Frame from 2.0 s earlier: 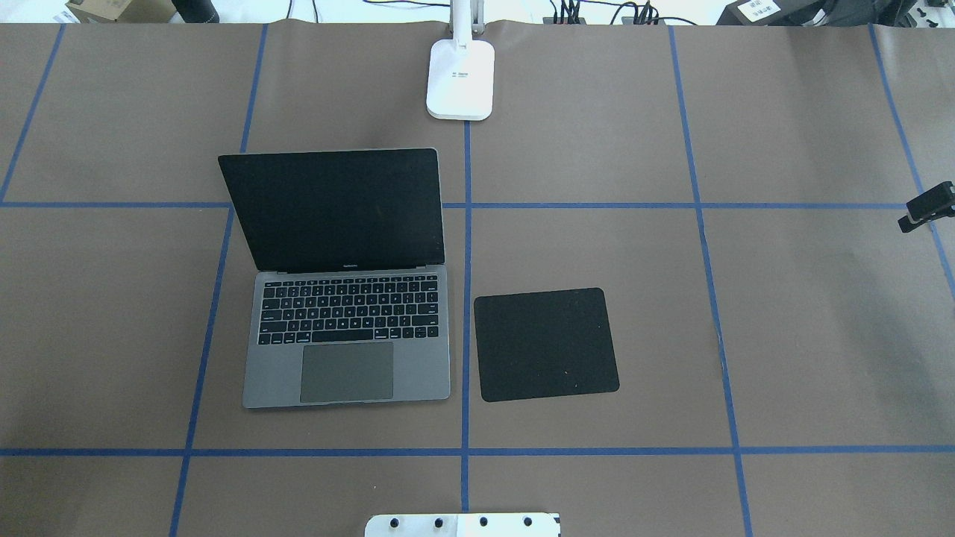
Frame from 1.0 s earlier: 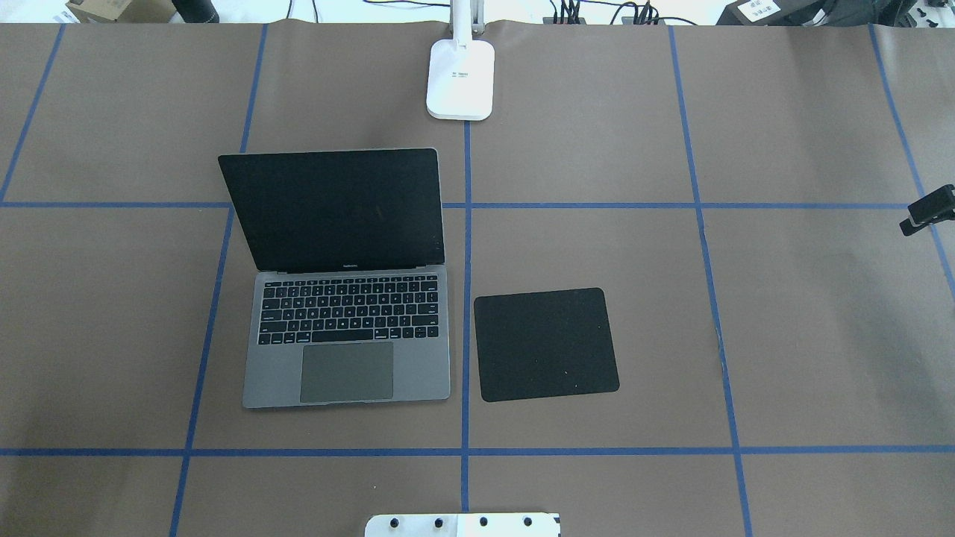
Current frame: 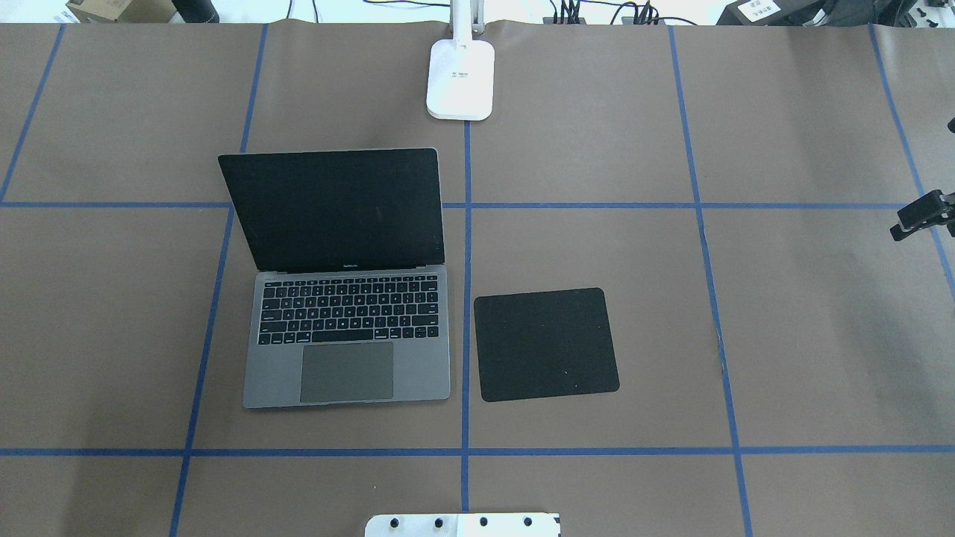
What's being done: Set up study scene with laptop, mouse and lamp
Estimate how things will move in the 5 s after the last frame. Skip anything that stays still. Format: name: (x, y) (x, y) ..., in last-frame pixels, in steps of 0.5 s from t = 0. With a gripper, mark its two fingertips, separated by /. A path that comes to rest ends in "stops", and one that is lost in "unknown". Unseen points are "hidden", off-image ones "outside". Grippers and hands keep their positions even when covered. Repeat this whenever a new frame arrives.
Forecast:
white computer mouse: hidden (21, 523) (88, 461) (135, 419) (221, 370) (314, 370) (410, 363) (506, 350) (539, 336) stops
robot's left gripper: outside outside (74, 472)/(110, 462) (128, 411)/(165, 400) (209, 371)/(250, 359) (334, 367)/(376, 355) (440, 363)/(480, 350) (501, 349)/(539, 336) (524, 338)/(559, 326) (522, 345)/(557, 333) (518, 349)/(560, 335)

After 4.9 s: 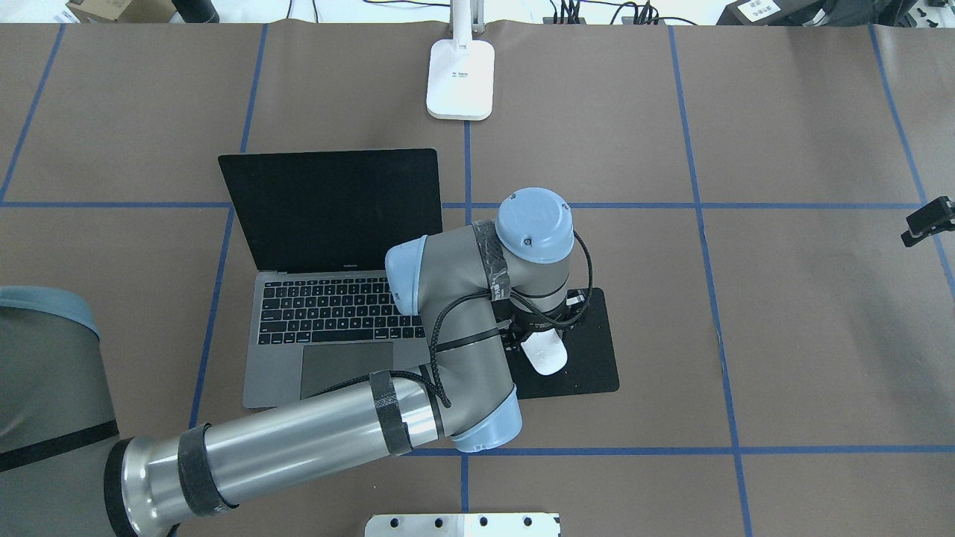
robot's left gripper: (520, 348)/(558, 336) (515, 344)/(568, 327) (467, 323)/(524, 309) (302, 286)/(363, 286) (87, 246)/(154, 258) outside outside outside outside stops
robot's right gripper: (908, 241)/outside (913, 236)/outside (929, 219)/outside (941, 215)/outside outside outside outside outside outside stops

